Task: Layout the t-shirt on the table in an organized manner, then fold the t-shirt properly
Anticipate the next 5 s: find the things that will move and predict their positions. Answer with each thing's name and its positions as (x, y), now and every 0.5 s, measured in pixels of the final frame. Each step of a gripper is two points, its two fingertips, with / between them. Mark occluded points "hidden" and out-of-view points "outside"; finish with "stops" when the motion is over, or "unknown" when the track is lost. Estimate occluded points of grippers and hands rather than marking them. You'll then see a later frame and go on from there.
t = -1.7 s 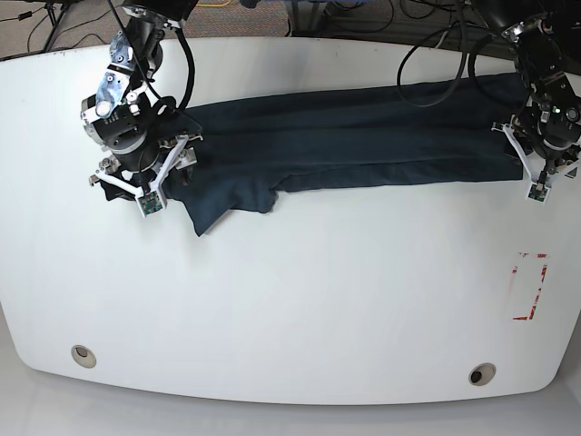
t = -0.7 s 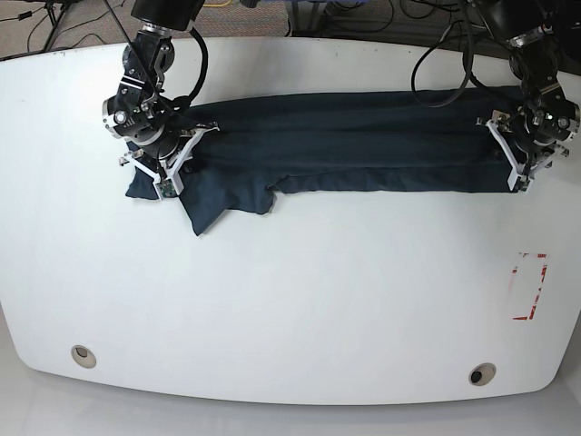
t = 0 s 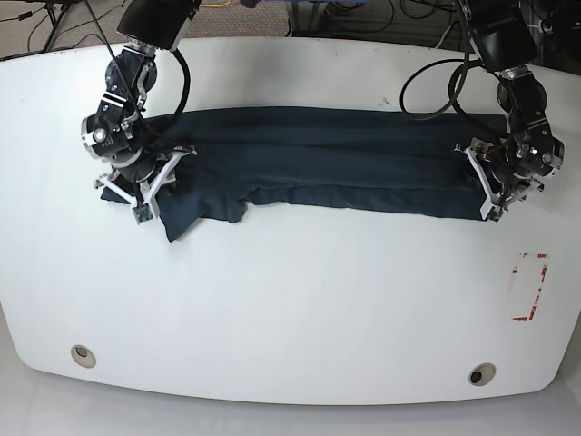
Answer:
dark blue t-shirt: (298, 163) (310, 162) (317, 162) (317, 162) (317, 162) (317, 161) (319, 159) stops
robot's left gripper: (492, 190)/(470, 180) (512, 185)/(489, 176) stops
robot's right gripper: (171, 196)/(155, 200) (170, 226)/(146, 232) (196, 233)/(174, 237) (205, 231)/(184, 234) (198, 229)/(197, 229) (194, 233)/(193, 234) (227, 195)/(226, 195) (264, 158)/(259, 161) (280, 140)/(262, 154) (206, 175)/(188, 180) (224, 170)/(206, 175)

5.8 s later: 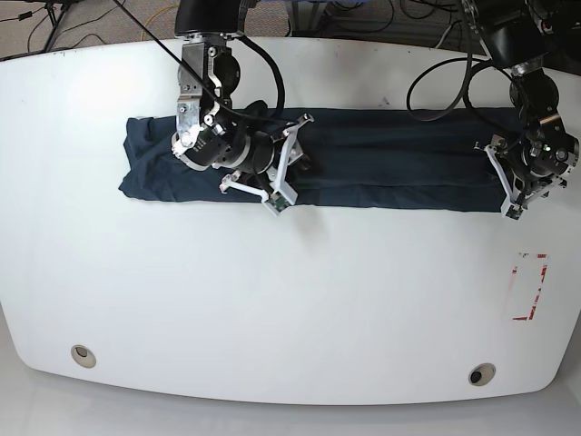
robot's right gripper: (309, 166)/(293, 178) (319, 170)/(303, 185) (275, 183)/(246, 200) (297, 184)/(259, 205) (287, 192)/(283, 194) (299, 195)/(295, 197) (327, 181)/(310, 194) (313, 193)/(273, 222) (257, 160)/(234, 174) (268, 133)/(231, 155) (253, 132)/(240, 139)

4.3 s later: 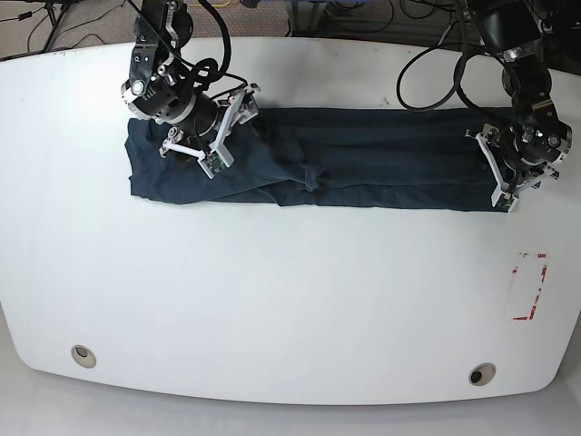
robot's right gripper: (262, 138)/(226, 160) (262, 127)/(231, 145) (245, 135)/(239, 139) (228, 131)/(221, 136) (238, 121)/(217, 135) (251, 139)/(224, 156) (248, 146)/(229, 157) (249, 136)/(230, 147) (244, 137)/(235, 142) (237, 151)/(236, 151) (224, 130)/(223, 131)

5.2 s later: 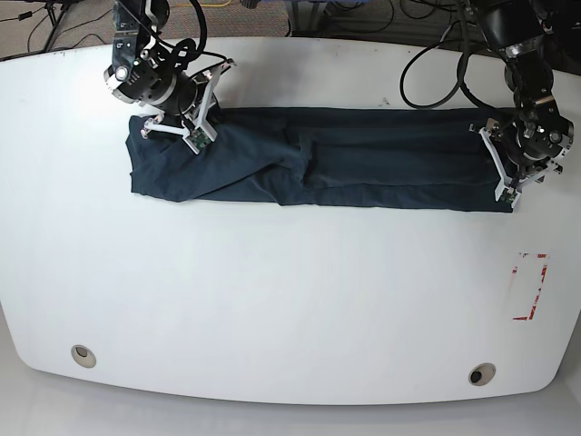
robot's left gripper: (509, 174)/(486, 163) (508, 174)/(485, 163) (510, 180)/(487, 170) (511, 185)/(488, 174) (511, 184)/(488, 174) (511, 185)/(488, 175) (512, 185)/(489, 175) (512, 185)/(488, 175) (532, 194)/(508, 190) (545, 184)/(516, 183) (547, 156)/(520, 159)
robot's right gripper: (220, 122)/(219, 123) (226, 111)/(211, 122) (254, 129)/(228, 147) (263, 158)/(248, 166) (267, 144)/(255, 150) (248, 168)/(235, 176) (223, 139)/(210, 147) (226, 131)/(214, 138) (197, 171)/(183, 177) (177, 172)/(164, 177) (179, 164)/(167, 169)

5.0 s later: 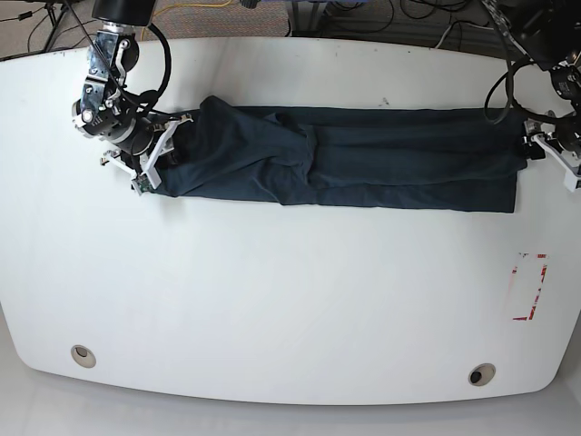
dark blue t-shirt: (325, 156) (326, 156) (326, 156) (327, 155) (328, 157) (318, 160) (299, 158) (290, 158) (283, 158) stops
robot's left gripper: (547, 156)/(520, 159) (534, 166)/(509, 170) (511, 175)/(487, 177) (497, 172)/(492, 172) (507, 184)/(503, 184) (468, 198)/(463, 195) (410, 200)/(405, 196) (363, 203)/(359, 198) (346, 199)/(333, 184) (329, 223)/(309, 199) (408, 207)/(387, 192)

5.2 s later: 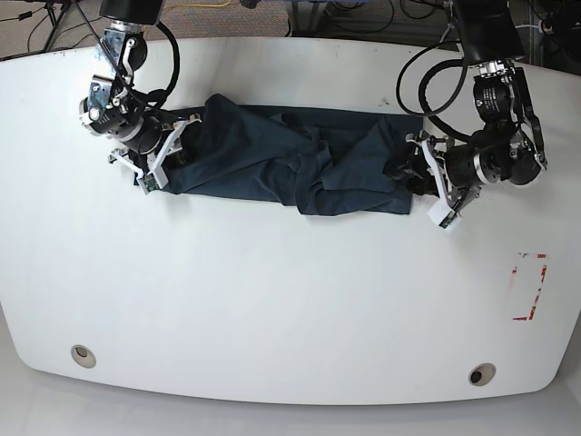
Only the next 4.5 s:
robot's left gripper: (405, 191)/(386, 177) (372, 173)/(356, 157) (317, 153)/(310, 130) (330, 185)/(323, 158) (379, 198)/(377, 194) (381, 163)/(378, 160) (384, 170)/(382, 167) stops
robot's right gripper: (188, 163)/(176, 168) (192, 163)/(180, 168) (192, 163)/(180, 168) (192, 163)/(180, 168) (191, 168)/(179, 173) (185, 187)/(171, 194) (148, 190)/(101, 190) (135, 167)/(103, 154) (158, 169)/(127, 158) (179, 169)/(157, 164)

